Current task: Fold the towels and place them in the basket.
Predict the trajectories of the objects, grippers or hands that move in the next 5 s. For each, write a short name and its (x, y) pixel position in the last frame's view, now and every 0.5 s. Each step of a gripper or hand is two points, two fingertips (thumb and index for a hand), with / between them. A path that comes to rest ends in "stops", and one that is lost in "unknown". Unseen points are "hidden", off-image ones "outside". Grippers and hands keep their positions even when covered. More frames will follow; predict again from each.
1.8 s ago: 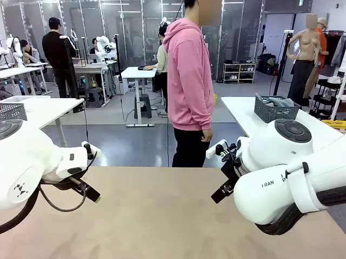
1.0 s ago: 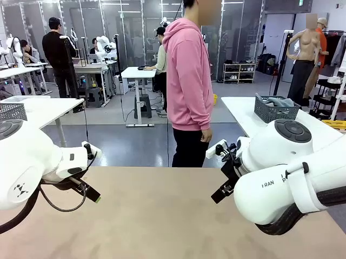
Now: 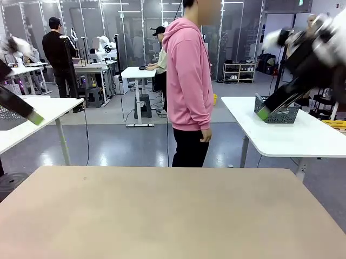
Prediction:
dark gray perforated basket: (276, 110) (276, 110) (276, 110) (276, 110) (276, 110) (273, 96) (270, 79) (274, 77) (282, 82) (294, 102) (307, 123)
light blue towel: (275, 105) (275, 105) (275, 105) (275, 105) (275, 105) (271, 92) (264, 82) (256, 94) (251, 103) stops
hand on the left: (208, 140)/(201, 141) (208, 140)/(201, 141) (211, 146)/(203, 148) (237, 128)/(232, 133) (277, 109)/(277, 116) (281, 91)/(282, 97) (276, 75)/(278, 79) (278, 76)/(281, 79) (273, 83)/(274, 87) (237, 111)/(236, 115) (201, 139)/(197, 142)
hand on the right: outside outside outside outside outside outside outside outside (270, 71)/(269, 69) (282, 89)/(285, 87) (294, 107)/(301, 106)
robot's left gripper: (44, 125)/(27, 114) outside outside outside stops
robot's right gripper: (280, 107)/(259, 117) (337, 72)/(315, 81) outside outside stops

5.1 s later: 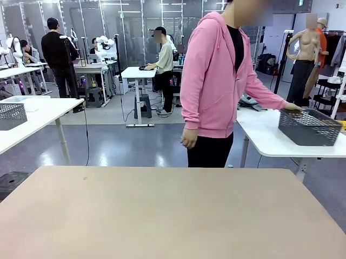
dark gray perforated basket: (310, 127) (317, 128) (319, 129) stops
light blue towel: (251, 103) (251, 103) (251, 103) (251, 102) (255, 98) (249, 101) (180, 130) (174, 143) (166, 152) (158, 162) (154, 212)
hand on the left: (194, 145)/(189, 148) (218, 143)/(213, 146) (233, 139)/(228, 143) (237, 137)/(230, 141) (231, 131)/(225, 136) (230, 101)/(228, 107) (184, 103)/(183, 110) (168, 110)/(165, 117) (141, 104)/(138, 113) (114, 97)/(111, 109) (122, 169)/(118, 176)
hand on the right: (296, 110)/(304, 110) (279, 109)/(286, 108) (261, 101)/(266, 99) (246, 93)/(249, 91) (251, 86)/(257, 84) (251, 76)/(261, 79) (193, 95)/(197, 107) (181, 109)/(181, 120) (196, 103)/(198, 113) (211, 97)/(215, 106) (200, 174)/(204, 179)

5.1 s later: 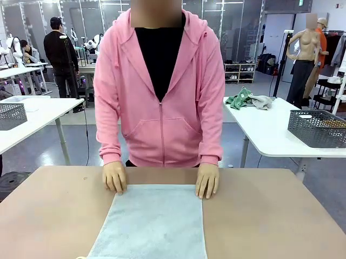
green towel: (239, 99) (239, 99) (239, 99) (239, 99) (239, 99) (239, 99) (239, 99) hidden (242, 98) (245, 83) (243, 87)
hand on the left: (125, 187)/(121, 193) (122, 181)/(118, 187) (151, 163)/(149, 169) (175, 151)/(173, 156) (206, 151)/(200, 156) (223, 154)/(215, 157) (243, 148)/(235, 152) (243, 147)/(234, 150) outside (244, 101)/(243, 107) (247, 96)/(247, 102)
hand on the right: (197, 193)/(201, 198) (195, 187)/(200, 191) (208, 162)/(217, 166) (199, 149)/(204, 156) (211, 133)/(214, 137) outside outside outside (241, 90)/(244, 88) (246, 67)/(250, 64) (244, 66)/(249, 64)
robot's left gripper: outside outside outside outside outside (9, 204)/(23, 169) (15, 204)/(28, 169) (33, 210)/(47, 177) (62, 220)/(74, 192) (79, 234)/(91, 208) (88, 250)/(97, 225)
robot's right gripper: outside outside outside outside/(343, 71) (291, 109)/(284, 136) (255, 164)/(254, 196) (253, 166)/(252, 197) (250, 172)/(249, 203) (233, 188)/(232, 218) (220, 197)/(219, 226) (207, 211)/(206, 239)

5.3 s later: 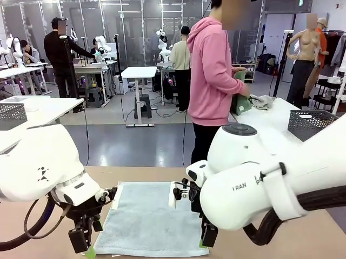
light blue towel: (154, 220) (154, 220) (154, 220) (154, 220) (155, 219) (155, 218) (155, 215) (154, 209) stops
green towel: (240, 93) (243, 100) (258, 98) (263, 112) (260, 118) (258, 118) (259, 117) hidden hidden hidden hidden
hand on the left: (249, 92)/(249, 98) (257, 105)/(255, 110) (282, 75)/(283, 80) (266, 102)/(265, 108) (252, 114)/(248, 120) (260, 111)/(256, 116) (275, 110)/(271, 115) outside outside outside outside
hand on the right: (241, 70)/(246, 69) (247, 81)/(252, 80) (263, 70)/(268, 67) outside outside outside outside outside outside outside outside
robot's left gripper: (92, 257)/(100, 231) (96, 256)/(102, 231) outside/(104, 237) outside/(105, 238) (102, 257)/(107, 240) (106, 249)/(107, 245) (107, 244)/(108, 242) (107, 217)/(107, 215) (103, 215)/(104, 212) (104, 210)/(105, 207) (115, 192)/(116, 190)
robot's right gripper: (203, 220)/(203, 247) (203, 229)/(203, 258) (202, 235)/outside (203, 239)/outside (204, 246)/outside (204, 253)/(205, 256) (202, 245)/(202, 246) (202, 214)/(202, 215) (202, 207)/(202, 208) (202, 205)/(202, 206) (199, 190)/(199, 191)

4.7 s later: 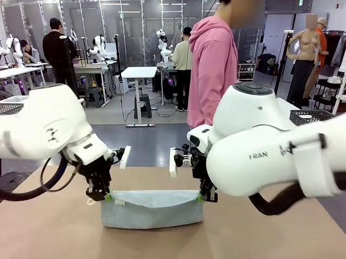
light blue towel: (152, 209) (155, 205) (155, 202) stops
green towel: hidden hidden hidden hidden hidden (262, 126) (265, 129) (270, 133) (272, 135) (272, 135) hidden
robot's left gripper: (108, 201)/(109, 199) (117, 187)/(118, 185) (120, 182)/(120, 181) (118, 184)/(119, 183) (117, 187)/(121, 178) (116, 182)/(119, 171) (113, 181)/(106, 171) (97, 191)/(84, 182) (100, 188)/(88, 179) (84, 171)/(72, 162) (15, 129)/(4, 123)
robot's right gripper: (201, 199)/(201, 201) (199, 184)/(199, 185) (199, 181)/(199, 181) (194, 177)/(194, 178) (196, 170)/(195, 180) (195, 163)/(193, 176) (210, 162)/(197, 174) (218, 175)/(199, 186) (218, 174)/(199, 185) (217, 185)/(197, 192) (213, 196)/(190, 197)

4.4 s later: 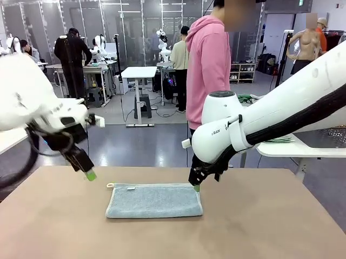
light blue towel: (155, 201) (155, 201) (155, 201) (155, 201) (155, 201) (159, 201) (169, 201) (180, 202) (190, 202) (192, 203) (187, 203)
green towel: (242, 100) (242, 100) (242, 100) (240, 94) (238, 84) (238, 81) (239, 87) (241, 94) hidden hidden hidden
hand on the left: outside outside outside outside outside (243, 106)/(242, 112) (249, 103)/(247, 108) (254, 99)/(252, 104) outside outside outside
hand on the right: outside outside (228, 99)/(232, 97) (231, 88)/(235, 86) (237, 70)/(241, 67) (241, 61)/(246, 59) (243, 68)/(249, 67) (246, 74)/(252, 74) outside outside outside
robot's left gripper: (93, 178)/(80, 169) (29, 139)/(18, 132) outside outside stops
robot's right gripper: (217, 181)/(198, 190) (214, 194)/(191, 196) (212, 200)/(189, 201) (208, 200)/(186, 200) (196, 205)/(193, 205) (195, 203)/(190, 203) (193, 203)/(192, 203) (216, 191)/(215, 191) (227, 177)/(225, 178) (195, 184)/(194, 185) (179, 190)/(171, 193)

